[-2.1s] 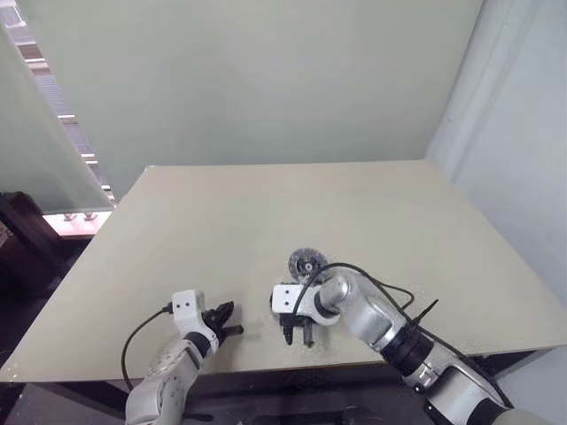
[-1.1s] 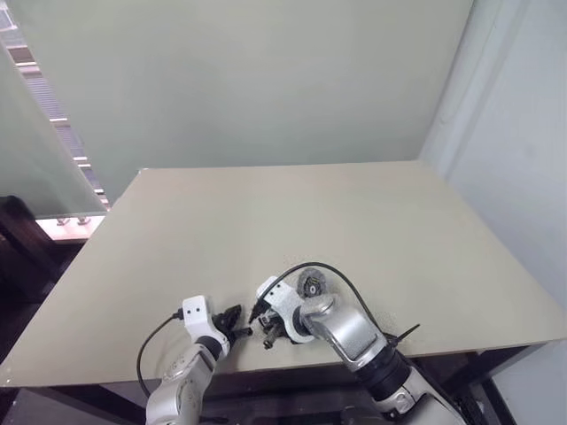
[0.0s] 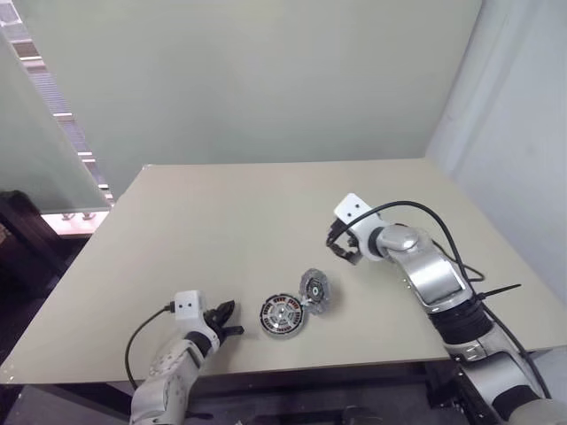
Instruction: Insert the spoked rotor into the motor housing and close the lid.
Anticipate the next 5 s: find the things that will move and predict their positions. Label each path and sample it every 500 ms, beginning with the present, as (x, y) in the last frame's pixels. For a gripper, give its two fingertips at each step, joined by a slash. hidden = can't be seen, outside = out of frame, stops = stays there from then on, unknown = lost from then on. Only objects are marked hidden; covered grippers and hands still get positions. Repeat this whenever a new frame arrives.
gray housing lid: (315, 290) (296, 300) (283, 305) (283, 305) (283, 306) (280, 309) (279, 313) (280, 314) (281, 314) (281, 315) (276, 317)
left gripper: (234, 301)/(230, 310) (230, 296)/(226, 306) (233, 294)/(228, 305) (241, 293)/(235, 304) (238, 294)/(233, 304) (237, 294)/(232, 304) (240, 293)/(234, 303) (243, 296)/(237, 306) (242, 309)/(236, 317) (247, 310)/(241, 318) (248, 309)/(242, 318)
right gripper: (329, 244)/(332, 228) (305, 286)/(311, 269) (282, 304)/(293, 282) (283, 306)/(295, 278) (275, 315)/(286, 286) (273, 318)/(284, 291) (272, 322)/(282, 297) (272, 323)/(281, 300) (273, 324)/(278, 302) (274, 327)/(276, 305) (267, 325)/(270, 304)

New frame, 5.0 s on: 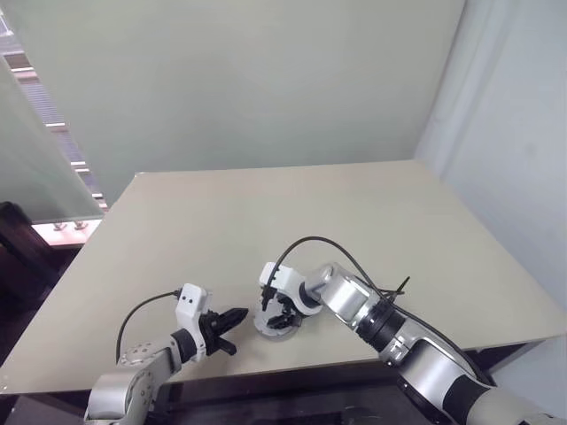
left gripper: (248, 309)/(242, 318) (248, 308)/(242, 317) (251, 310)/(245, 318) (252, 309)/(246, 317) (258, 312)/(252, 319) (261, 315)/(256, 321) (262, 314)/(256, 321) (262, 313)/(257, 320) (262, 312)/(256, 320) (260, 312)/(254, 320) (254, 313)/(249, 321)
right gripper: (267, 325)/(270, 304) (266, 327)/(268, 305) (268, 326)/(271, 305) (267, 326)/(270, 305) (267, 327)/(271, 305) (268, 325)/(274, 306) (275, 315)/(286, 307) (282, 304)/(298, 308) (282, 304)/(298, 315) (276, 321)/(286, 329) (276, 323)/(283, 330)

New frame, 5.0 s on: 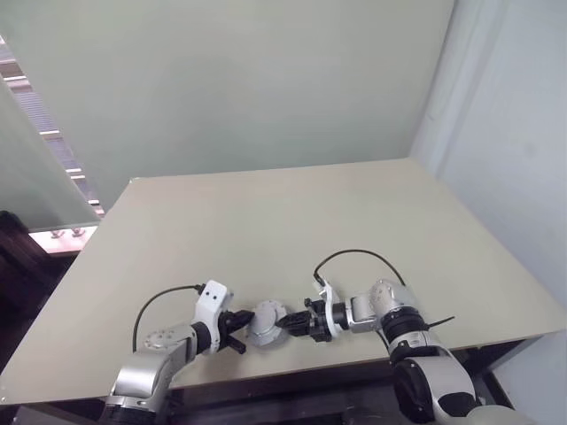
round motor housing: (269, 325) (265, 325) (261, 318) (258, 295) (257, 284) (253, 285) (250, 283) (235, 280) (176, 279) (170, 288) (164, 296)
gray housing lid: (268, 322) (264, 323) (260, 315) (257, 291) (256, 279) (252, 281) (249, 279) (234, 277) (175, 277) (169, 285) (163, 293)
left gripper: (254, 313)/(249, 321) (235, 301)/(247, 306) (222, 284)/(219, 291) (220, 275)/(219, 285) (242, 274)/(243, 286) (252, 270)/(251, 284) (248, 267)/(247, 282) (233, 263)/(233, 279) (179, 265)/(180, 279) (176, 271)/(177, 285) (164, 280)/(168, 296)
right gripper: (276, 323)/(283, 330) (273, 324)/(280, 331) (271, 316)/(279, 325) (271, 293)/(277, 304) (271, 282)/(276, 293) (267, 283)/(272, 294) (262, 279)/(270, 291) (253, 278)/(271, 283) (255, 295)/(275, 269) (257, 302)/(275, 272) (259, 304)/(277, 274)

